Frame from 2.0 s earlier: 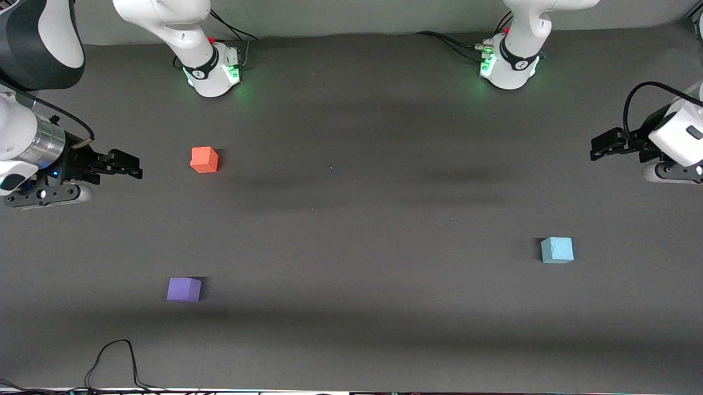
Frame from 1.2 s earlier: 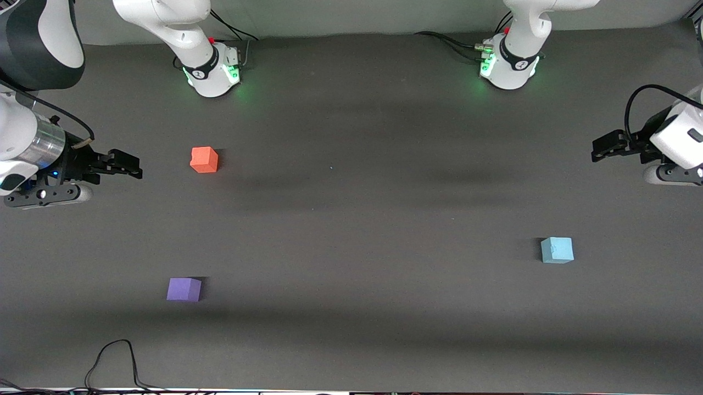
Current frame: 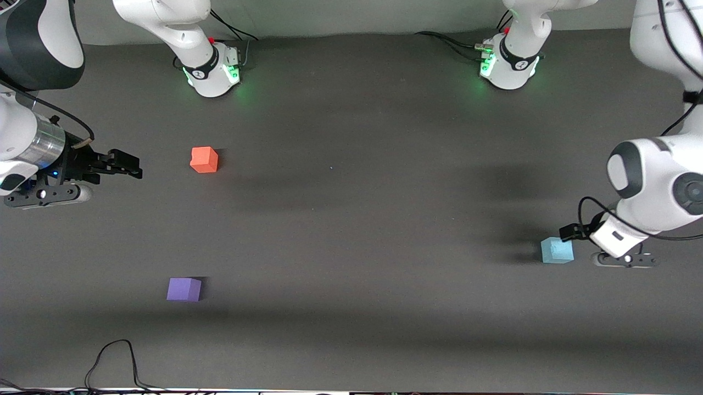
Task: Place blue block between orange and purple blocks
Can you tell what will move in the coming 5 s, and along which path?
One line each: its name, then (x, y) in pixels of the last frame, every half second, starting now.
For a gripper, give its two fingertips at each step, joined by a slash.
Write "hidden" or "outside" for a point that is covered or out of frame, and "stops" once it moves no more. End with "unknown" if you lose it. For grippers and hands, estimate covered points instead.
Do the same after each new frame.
light blue block: (557, 250) (557, 250) (557, 250) (566, 239) (575, 228) (549, 215) (412, 195) (337, 186) (331, 198) stops
robot's left gripper: (564, 239)/(598, 240) (545, 246)/(577, 247) (544, 244)/(569, 245) (551, 247)/(569, 247) (594, 224)/(617, 224) (532, 210)/(555, 207) (390, 185)/(412, 181) (321, 178)/(340, 176) (320, 191)/(336, 190) (324, 195)/(339, 194) (318, 195)/(346, 192)

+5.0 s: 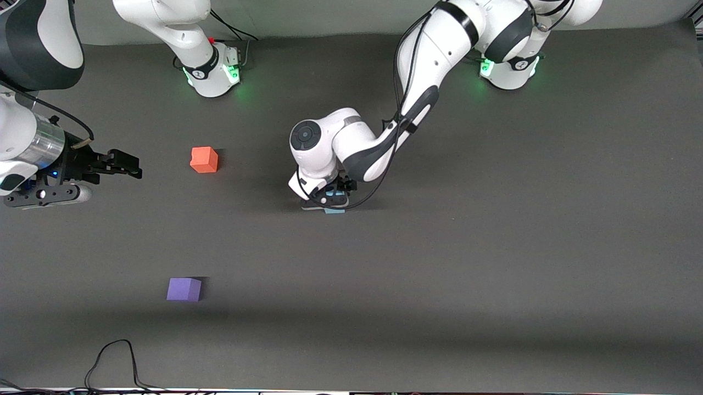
light blue block: (334, 200) (334, 200) (334, 200) (334, 200) (334, 200) (334, 200) (334, 200) (334, 200) (335, 200) (334, 199) (301, 185)
robot's left gripper: (318, 195)/(346, 193) (351, 209)/(386, 201) (486, 221)/(525, 212) (590, 193)/(634, 190) (608, 176)/(655, 175) (606, 163)/(654, 162) (608, 161)/(655, 162) (603, 162)/(650, 164) stops
robot's right gripper: (101, 180)/(140, 175) (102, 180)/(140, 175) (151, 161)/(189, 153) (251, 131)/(292, 125) (283, 133)/(323, 131) (307, 148)/(344, 147) (318, 168)/(349, 166) (321, 182)/(350, 178) (321, 195)/(349, 190) (326, 199)/(343, 196) (315, 196)/(333, 194)

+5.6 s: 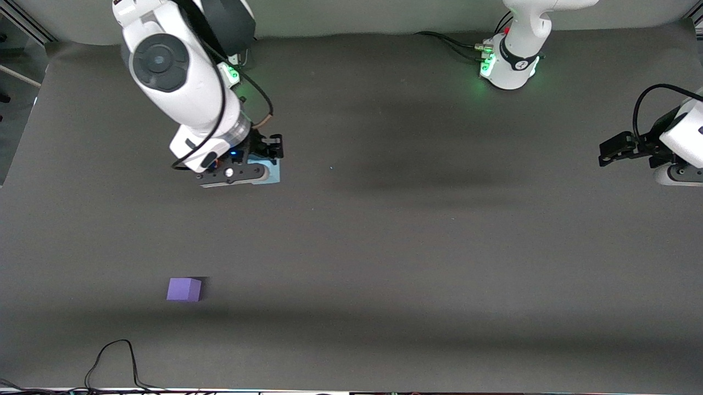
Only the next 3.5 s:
light blue block: (263, 168) (192, 181) (134, 187) (148, 199) (187, 220) (191, 225) stops
robot's right gripper: (252, 164)/(274, 161) (186, 178)/(209, 174) (116, 185)/(137, 182) (141, 196)/(161, 194) (181, 218)/(197, 216) (184, 223)/(198, 220) (186, 219)/(200, 217) (176, 221)/(201, 216)

